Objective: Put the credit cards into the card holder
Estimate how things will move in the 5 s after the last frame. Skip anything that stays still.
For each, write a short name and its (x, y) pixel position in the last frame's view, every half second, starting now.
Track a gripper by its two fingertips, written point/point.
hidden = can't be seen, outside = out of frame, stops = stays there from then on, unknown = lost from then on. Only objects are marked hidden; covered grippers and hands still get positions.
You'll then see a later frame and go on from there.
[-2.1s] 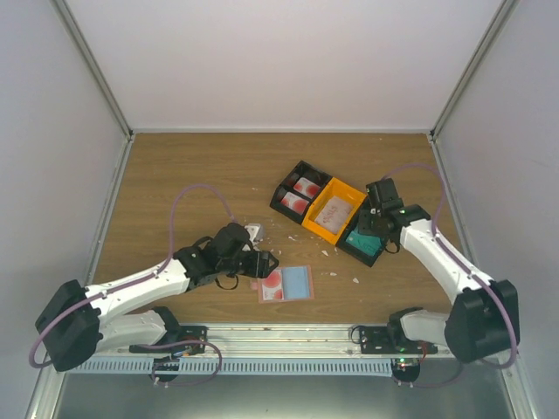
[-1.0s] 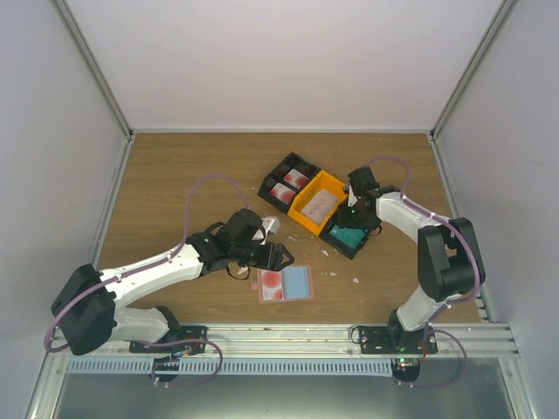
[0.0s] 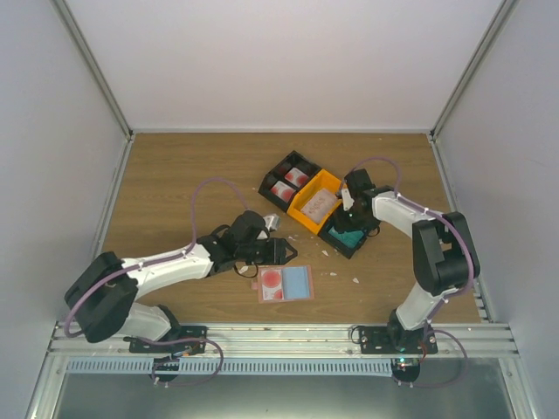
robot's left gripper: (283, 254)/(296, 253) (303, 243)/(312, 242) (312, 241)/(317, 240) (315, 240)/(320, 239) stops
robot's right gripper: (335, 229)/(349, 226) (335, 230)/(344, 228) (333, 233)/(339, 232) (328, 235)/(335, 234) (328, 241)/(335, 239) (330, 236)/(334, 236) (328, 237)/(334, 235) (326, 240)/(335, 238) (326, 240)/(335, 238) (329, 240)/(333, 240) (327, 241)/(338, 239)

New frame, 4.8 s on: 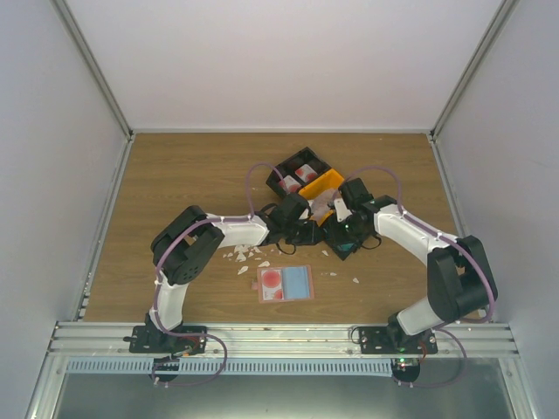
teal credit card: (344, 236) (345, 235) (345, 235) (345, 235) (346, 234) (347, 233) (349, 222) (353, 206) (352, 204) stops
teal credit card: (344, 236) (345, 235) (345, 235) (345, 235) (346, 234) (347, 233) (349, 222) (353, 207) (352, 205) stops
robot's left gripper: (318, 238)/(324, 238) (319, 238)/(325, 238) (319, 238)/(325, 238) (319, 238)/(325, 238) (319, 238)/(326, 237) (319, 237)/(326, 237) (319, 225)/(334, 225) (329, 222)/(345, 222) (341, 214)/(350, 212) (345, 209)/(346, 209) (344, 206)/(344, 206)
robot's right gripper: (327, 240)/(336, 239) (328, 241)/(337, 239) (330, 239)/(336, 238) (331, 238)/(336, 237) (331, 238)/(336, 237) (342, 233)/(342, 233) (348, 220)/(349, 220) (359, 203)/(359, 203) (356, 205)/(357, 205) (359, 203)/(360, 204) (361, 203)/(362, 203)

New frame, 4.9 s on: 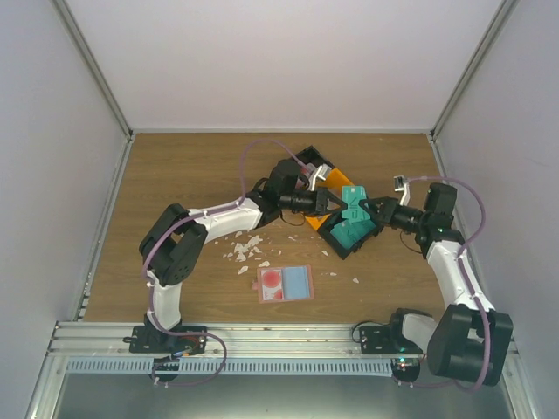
teal credit card: (354, 202) (337, 193) (308, 205) (283, 226) (274, 258) (274, 279) stops
teal credit card: (356, 204) (358, 206) (353, 217) (347, 226) (340, 232) (328, 255) (317, 274) (312, 276) (310, 281) stops
robot's left gripper: (345, 206)/(345, 206) (333, 198)/(333, 198) (306, 205)/(307, 205) (277, 233)/(278, 233) (269, 260)/(269, 260) (266, 292)/(267, 292) (272, 287)/(272, 287) (276, 284)/(276, 284) (275, 284)/(275, 284) (271, 283)/(272, 283) (274, 287)/(275, 287)
robot's right gripper: (360, 203)/(361, 203) (363, 204)/(363, 205) (357, 215)/(357, 215) (346, 226)/(346, 226) (342, 223)/(343, 223) (323, 246)/(323, 246) (315, 267)/(316, 267) (313, 273)/(313, 273) (312, 279)/(313, 279) stops

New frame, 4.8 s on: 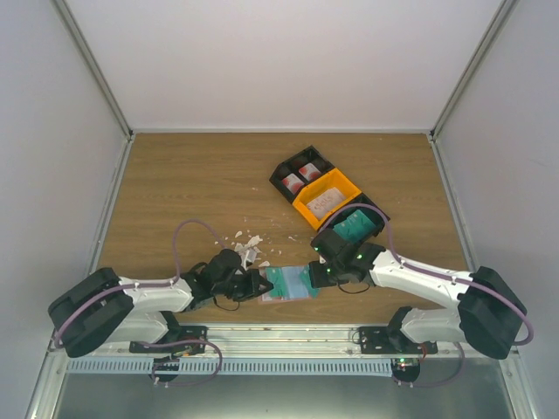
teal credit card: (308, 281) (319, 282) (328, 285) (326, 285) (324, 286) (321, 286) (319, 287) (317, 287) (315, 287) (309, 278) (302, 280)
robot's right gripper: (312, 278)/(313, 278) (316, 276)/(317, 276) (329, 281)/(329, 281) (326, 282)/(327, 282) (324, 282)/(324, 282) (322, 282)/(322, 282) (321, 283)/(321, 283) (317, 283)/(317, 283) (316, 283)/(317, 283) (314, 276)/(314, 276) (303, 279)/(304, 279)

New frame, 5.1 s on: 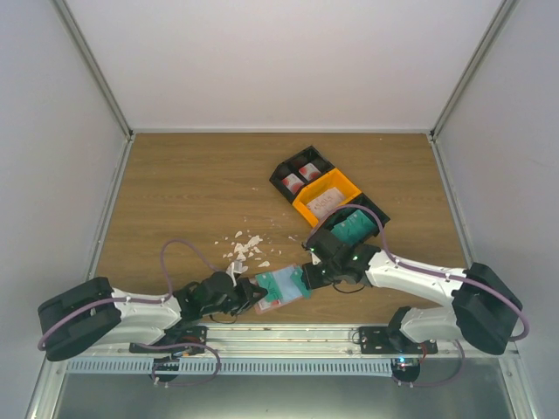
open pink card holder: (279, 288) (279, 289) (279, 289) (278, 290) (275, 291) (267, 292) (267, 294) (268, 295) (269, 295) (273, 296) (275, 296)
teal credit card: (268, 287) (272, 290) (277, 288) (279, 289) (279, 290) (274, 291) (275, 294) (277, 296) (279, 296) (283, 296) (285, 296)
robot's left gripper: (266, 292)/(267, 291) (269, 296)/(270, 295) (273, 294)/(274, 293) (280, 294)/(283, 293) (270, 295)/(277, 292) (264, 294)/(283, 289) (263, 299)/(274, 298) (262, 298)/(281, 298) (266, 301)/(276, 302) (268, 299)/(278, 300) (272, 302)/(275, 302)

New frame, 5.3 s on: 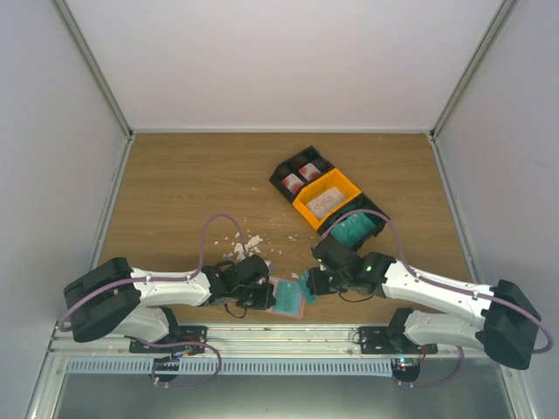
teal credit card: (307, 287) (312, 291) (314, 294) (312, 293) (312, 294) (311, 294) (309, 292) (306, 292) (310, 294) (314, 297) (314, 297)
robot's right gripper: (308, 284)/(309, 284) (313, 289)/(313, 289) (314, 291)/(315, 291) (313, 290)/(313, 290) (314, 292)/(314, 292) (313, 291)/(313, 291) (308, 290)/(309, 290) (304, 289)/(304, 289) (319, 289)/(319, 289) (314, 294)/(315, 294) (314, 293)/(314, 293)

